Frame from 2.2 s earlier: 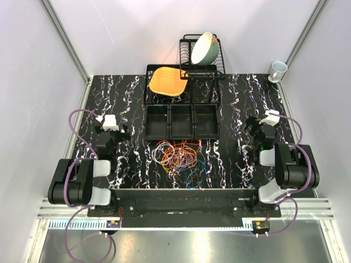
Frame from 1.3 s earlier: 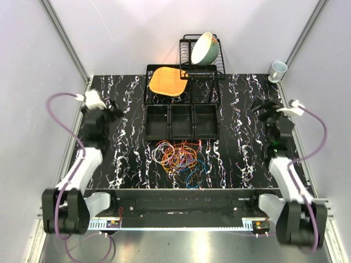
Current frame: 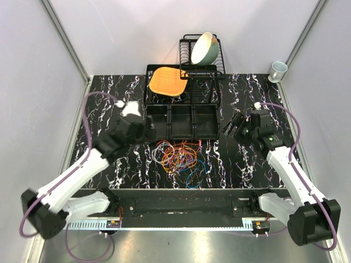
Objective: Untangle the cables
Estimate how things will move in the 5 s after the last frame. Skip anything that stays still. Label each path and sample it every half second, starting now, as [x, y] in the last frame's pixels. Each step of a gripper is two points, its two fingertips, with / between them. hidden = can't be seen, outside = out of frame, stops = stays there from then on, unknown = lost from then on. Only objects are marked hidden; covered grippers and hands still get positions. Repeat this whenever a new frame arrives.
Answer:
brown cable: [188, 170] [188, 170] [188, 170] [188, 170] [188, 169] [190, 159] [192, 152] [192, 152] [194, 150] [194, 148] [196, 123]
left gripper: [149, 118]/[154, 133] [169, 149]/[174, 153] [177, 151]/[182, 154] [181, 152]/[185, 154] [183, 151]/[185, 152] [189, 131]/[191, 132] [185, 119]/[186, 120] [179, 122]/[181, 123] [182, 123]/[183, 124] [183, 122]/[183, 127] [183, 124]/[178, 144]
right gripper: [221, 132]/[233, 116] [220, 136]/[234, 121] [220, 137]/[234, 122] [220, 137]/[234, 122] [220, 137]/[234, 122] [219, 133]/[232, 117] [213, 116]/[223, 106] [207, 106]/[213, 103] [193, 120]/[197, 117] [193, 117]/[194, 116] [205, 75]/[206, 73]

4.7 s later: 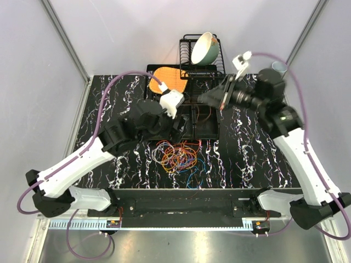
brown cable: [196, 140] [195, 111] [196, 103] [197, 102] [197, 100] [198, 96] [198, 91] [198, 76] [205, 99] [219, 109] [218, 105]
left gripper: [185, 117]/[178, 138] [182, 129]/[178, 148] [184, 137]/[183, 149] [186, 137]/[186, 141] [182, 127]/[183, 130] [183, 140]/[184, 142] [184, 149]/[185, 150] [182, 106]/[184, 107] [196, 103]/[197, 104] [214, 96]/[215, 97] [216, 95]/[218, 96]
right gripper: [198, 99]/[199, 98] [210, 56]/[211, 55] [213, 46]/[214, 44] [214, 47]/[215, 46] [215, 46]/[216, 44] [214, 45]/[215, 44] [213, 45]/[214, 44] [211, 49]/[212, 48] [209, 66]/[210, 64] [223, 76]/[224, 74] [223, 76]/[225, 74]

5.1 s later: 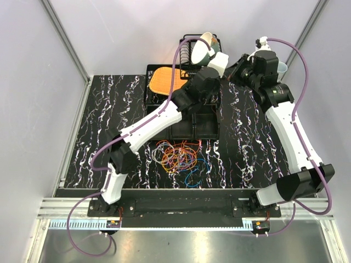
brown cable: [217, 104] [216, 103] [214, 111] [211, 114] [210, 118] [207, 120] stops
left gripper: [216, 95]/[218, 96] [217, 93]/[219, 94] [218, 98]/[220, 100] [213, 110]/[215, 111] [207, 117]/[210, 119] [200, 124]/[209, 121] [186, 125]/[195, 117] [173, 129]/[175, 141] [165, 139]/[165, 155] [168, 146]/[165, 160] [178, 151]/[174, 163]
right gripper: [223, 76]/[224, 74] [222, 77]/[223, 76] [224, 88]/[225, 87] [226, 98]/[227, 96] [221, 106]/[222, 105] [218, 110]/[219, 109] [212, 114]/[213, 113] [207, 113]/[213, 116] [212, 113]/[218, 102] [215, 133]/[224, 115] [215, 139]/[225, 120]

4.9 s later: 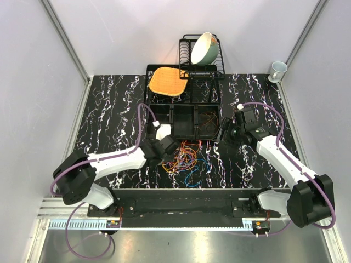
blue cable: [192, 170] [192, 170] [194, 172] [194, 172] [194, 169] [183, 138] [186, 149] [188, 155] [188, 153] [186, 148] [185, 140]
left gripper: [176, 150]/[172, 162] [184, 155]/[180, 165] [190, 161]/[187, 166] [189, 162]/[188, 164] [189, 153]/[189, 155] [170, 133]/[171, 135] [175, 141]/[175, 143] [181, 143]/[181, 145] [182, 139]/[182, 141] [181, 135]/[181, 136] [173, 127]/[173, 142]
right gripper: [216, 139]/[225, 120] [215, 138]/[225, 119] [215, 138]/[224, 119] [215, 139]/[224, 119] [215, 139]/[225, 120] [212, 132]/[226, 113] [201, 132]/[212, 122] [195, 135]/[202, 130] [192, 138]/[198, 134] [191, 140]/[194, 137] [191, 134]/[193, 133]

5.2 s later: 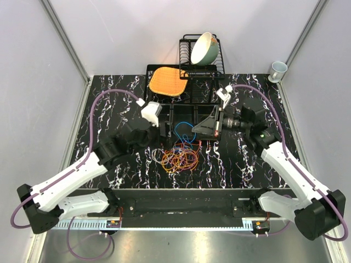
blue cable: [185, 138] [184, 121] [182, 99] [178, 54] [176, 82] [179, 91] [181, 101] [182, 110] [183, 119] [185, 123] [186, 123]
left gripper: [169, 123]/[169, 147] [147, 131]/[147, 154] [135, 137]/[137, 157] [131, 138]/[133, 157] [130, 138]/[133, 157] [128, 138]/[132, 157] [128, 138]/[132, 157] [128, 138]/[132, 157] [128, 138]/[132, 157] [128, 138]/[132, 157] [131, 137]/[135, 157]
right gripper: [192, 130]/[193, 129] [191, 109]/[192, 108] [187, 81]/[188, 79] [186, 32]/[187, 30] [181, 56]/[182, 55] [180, 69]/[182, 68] [182, 82]/[183, 81] [184, 93]/[185, 91] [186, 104]/[187, 101] [182, 106]/[192, 90] [186, 109]/[197, 92]

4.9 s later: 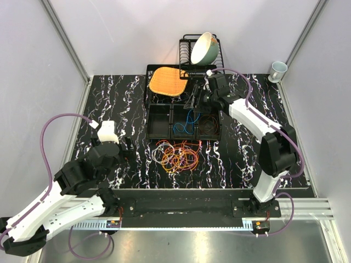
pink cable: [182, 159] [182, 159] [182, 159] [182, 159] [183, 160] [179, 152] [167, 129] [167, 156] [166, 155] [165, 154] [163, 152]
left gripper: [128, 138]/[132, 157] [138, 135]/[141, 155] [156, 139]/[156, 157] [179, 151]/[175, 164] [184, 158]/[181, 163] [180, 144]/[179, 146] [154, 128]/[154, 130] [160, 145]/[160, 147] [158, 144]/[158, 145] [157, 143]/[157, 144] [153, 142]/[153, 144]
right gripper: [184, 107]/[195, 90] [191, 114]/[202, 97] [199, 126]/[209, 107] [202, 134]/[211, 113] [202, 134]/[211, 113] [206, 132]/[215, 111] [203, 124]/[218, 107] [184, 136]/[199, 117] [174, 149]/[186, 129] [165, 157]/[173, 139] [164, 154]/[168, 146]

